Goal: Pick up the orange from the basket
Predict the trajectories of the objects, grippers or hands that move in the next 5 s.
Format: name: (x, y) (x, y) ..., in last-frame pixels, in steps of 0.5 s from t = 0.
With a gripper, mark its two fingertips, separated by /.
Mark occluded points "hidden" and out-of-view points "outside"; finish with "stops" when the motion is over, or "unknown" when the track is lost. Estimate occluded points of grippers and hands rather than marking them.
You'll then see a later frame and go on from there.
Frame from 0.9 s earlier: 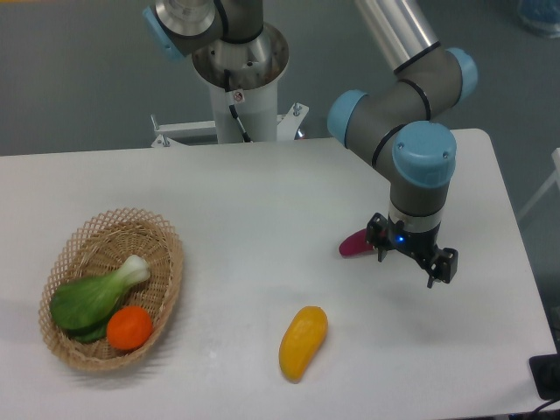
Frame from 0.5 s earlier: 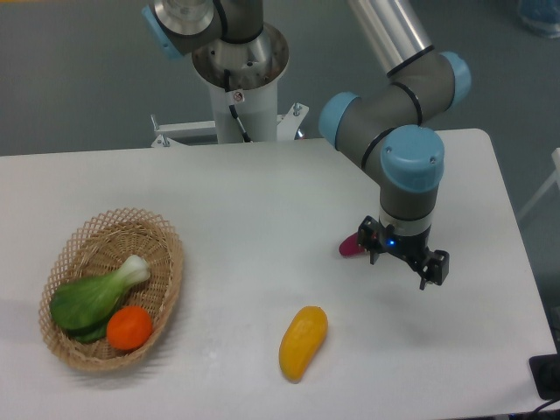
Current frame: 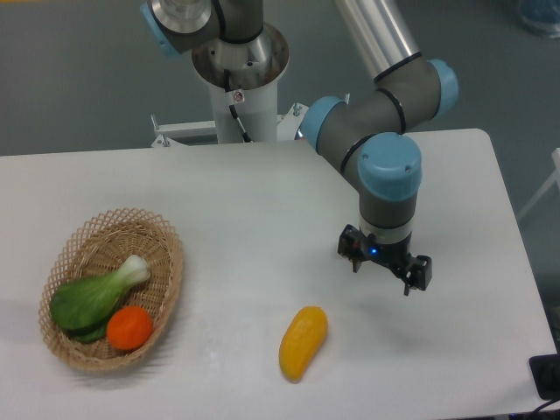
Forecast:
orange: (130, 328) (130, 328) (130, 328) (130, 328) (130, 328) (130, 328) (130, 328) (130, 328) (130, 328) (141, 324) (155, 319)
gripper: (408, 291)/(360, 270) (357, 307)/(308, 291) (302, 321)/(250, 311) (235, 330)/(181, 325) (176, 339)/(121, 335) (135, 314)/(81, 311) (141, 315)/(88, 315) (146, 317)/(94, 319) (148, 320)/(96, 324) (142, 321)/(112, 325) (134, 319)/(102, 321)

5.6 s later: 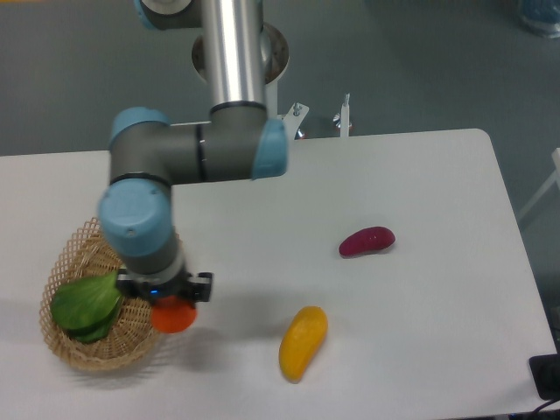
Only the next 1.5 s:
orange: (172, 312) (275, 302) (349, 290) (368, 289)
gripper: (196, 301)/(163, 299) (287, 299)/(255, 296) (376, 279)/(346, 270) (393, 291)/(360, 280)

